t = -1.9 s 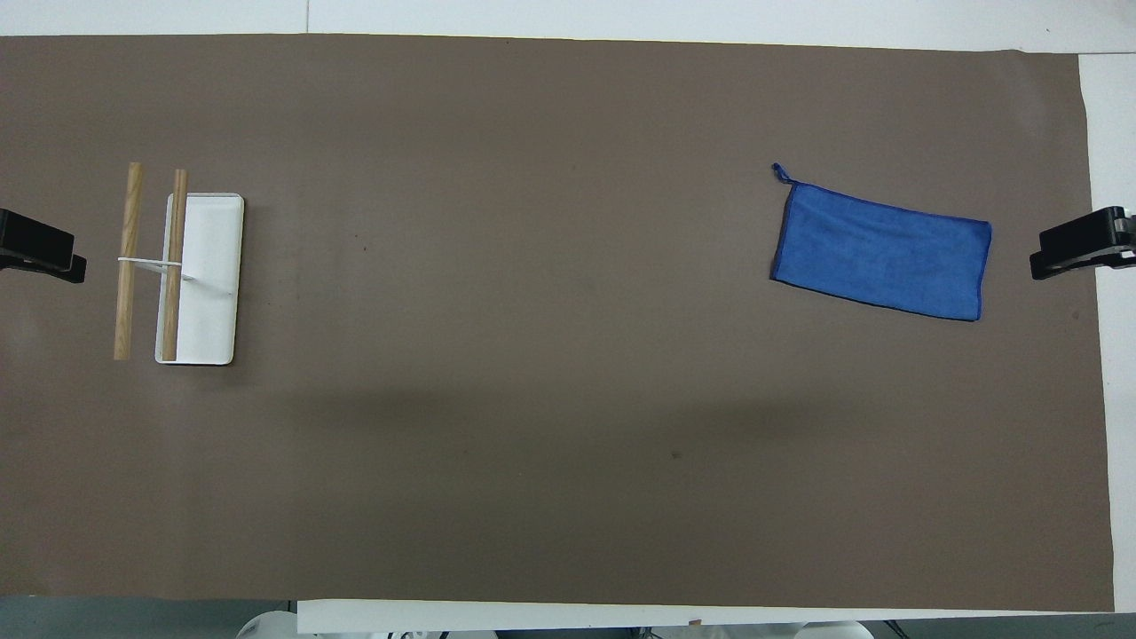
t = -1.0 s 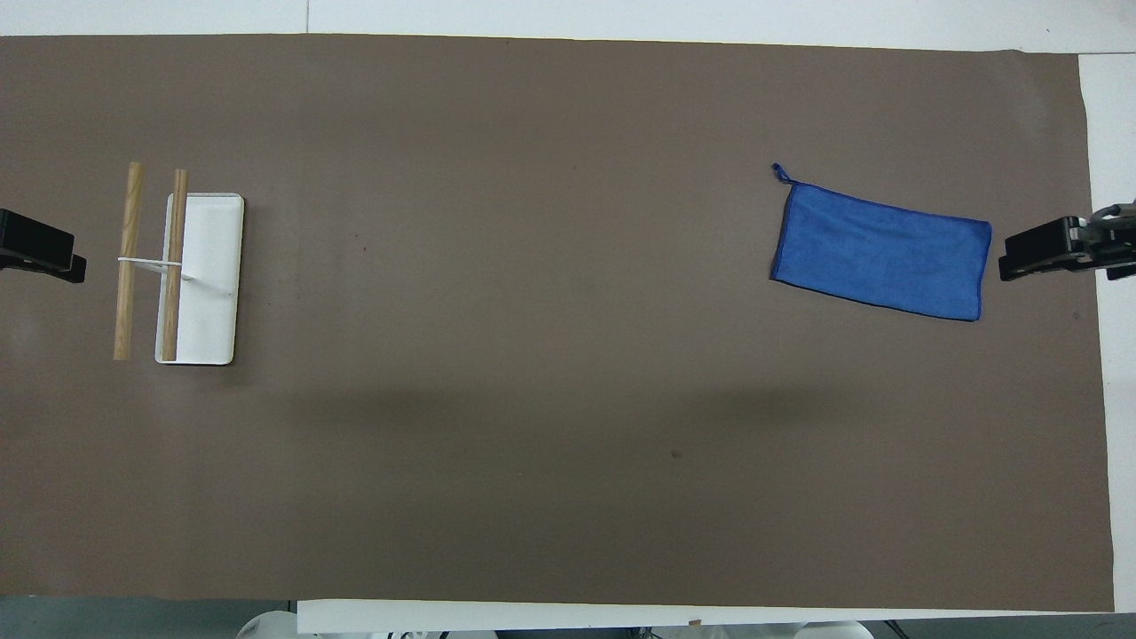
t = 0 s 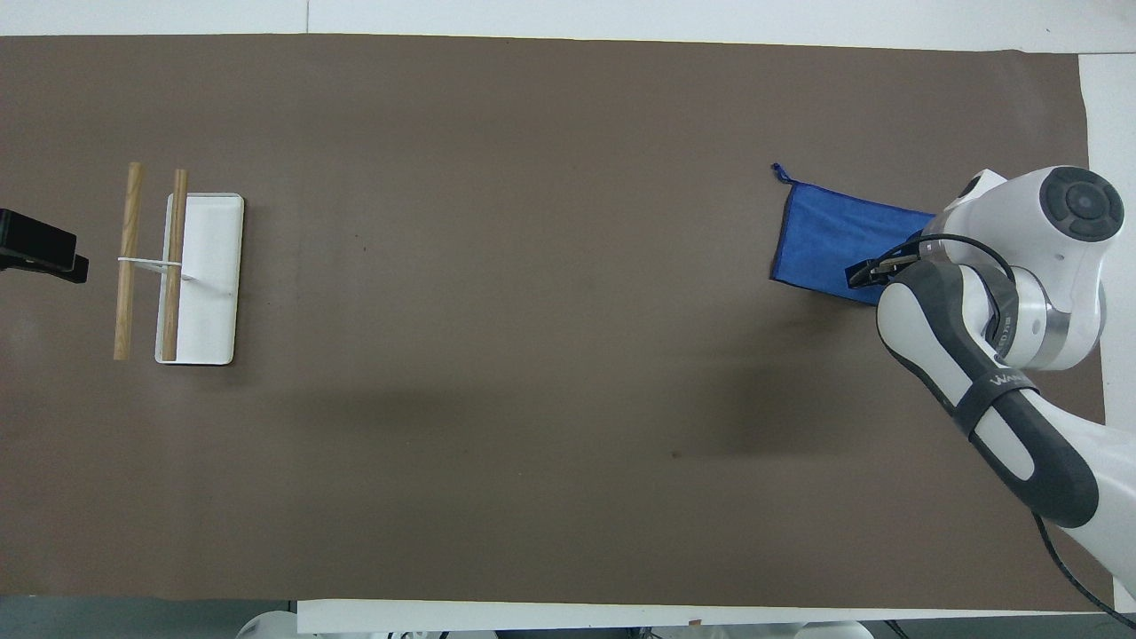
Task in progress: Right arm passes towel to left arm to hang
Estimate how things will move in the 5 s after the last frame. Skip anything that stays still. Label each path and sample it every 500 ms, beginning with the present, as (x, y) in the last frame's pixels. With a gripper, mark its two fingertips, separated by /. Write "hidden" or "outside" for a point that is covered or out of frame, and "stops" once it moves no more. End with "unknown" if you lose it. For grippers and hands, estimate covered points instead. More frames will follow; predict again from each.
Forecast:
blue towel: (880, 250) (880, 250) (880, 250) (874, 250) (843, 255) (698, 273) (574, 304) (510, 323) (483, 327) stops
robot's left gripper: (73, 270)/outside (72, 271)/outside (36, 270)/outside (29, 272)/outside (31, 280)/outside (165, 197)/(108, 273) (276, 150)/(257, 236) (384, 191)/(370, 271) (429, 230)/(411, 307) (431, 265)/(411, 341) (432, 281)/(419, 330)
robot's right gripper: (912, 274)/(855, 282) (911, 277)/(858, 285) (898, 283)/(864, 287) (882, 284)/(877, 285) (871, 264)/(867, 264) (707, 273)/(704, 271) (583, 295)/(580, 292) (524, 298)/(522, 295) (499, 302)/(497, 298) stops

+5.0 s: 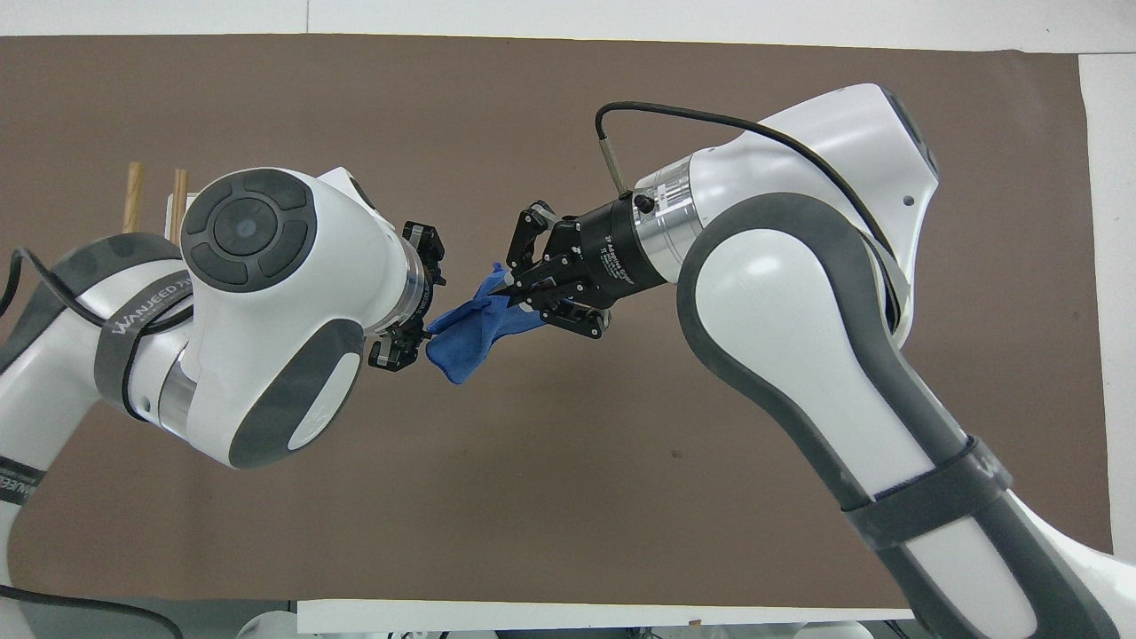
blue towel: (476, 327) (476, 327) (476, 327) (477, 325) (502, 320) (464, 328) (319, 243) (177, 245) (131, 246) stops
robot's left gripper: (432, 281)/(419, 330) (431, 288)/(422, 323) (429, 298)/(424, 315) (426, 308)/(426, 309) (426, 308)/(425, 310) (417, 281)/(417, 283) (234, 219)/(233, 221) (46, 201)/(45, 203) outside outside outside
robot's right gripper: (499, 301)/(496, 298) (499, 302)/(497, 298) (499, 302)/(497, 298) (499, 302)/(497, 298) (510, 314)/(490, 284) (655, 279)/(587, 237) (893, 219)/(810, 208) outside/(1071, 250) outside/(1070, 276) outside/(1064, 280) outside/(1063, 285)

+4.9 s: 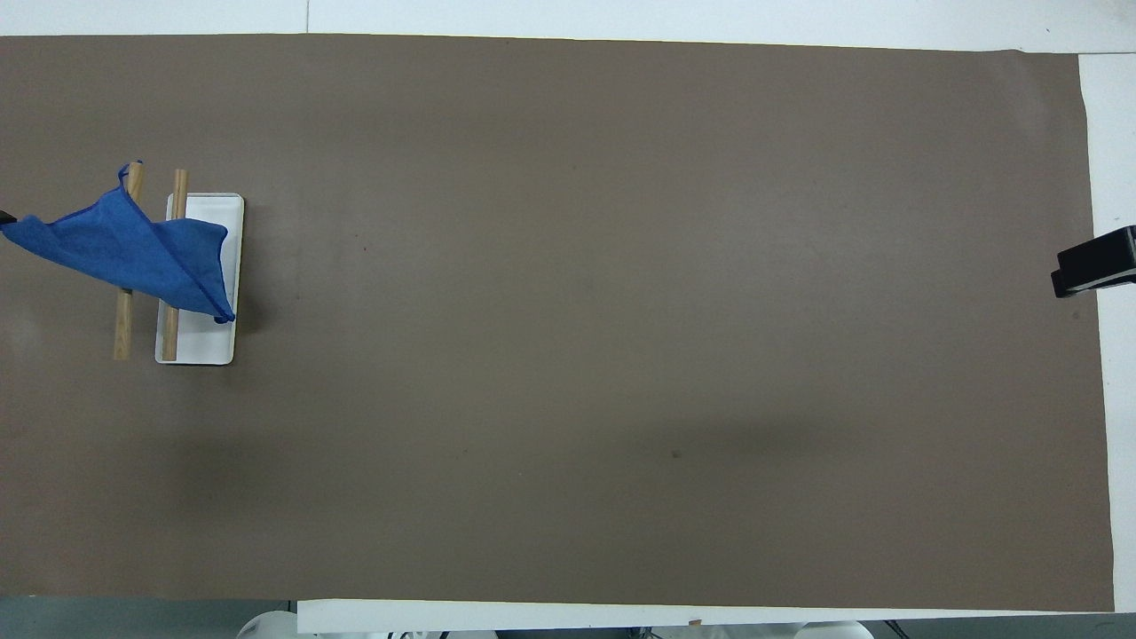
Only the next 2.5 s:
blue towel: (135, 249) (155, 257) (165, 259) stops
robot's left gripper: outside (6, 228)/outside outside outside (42, 271)/outside (46, 273)/outside

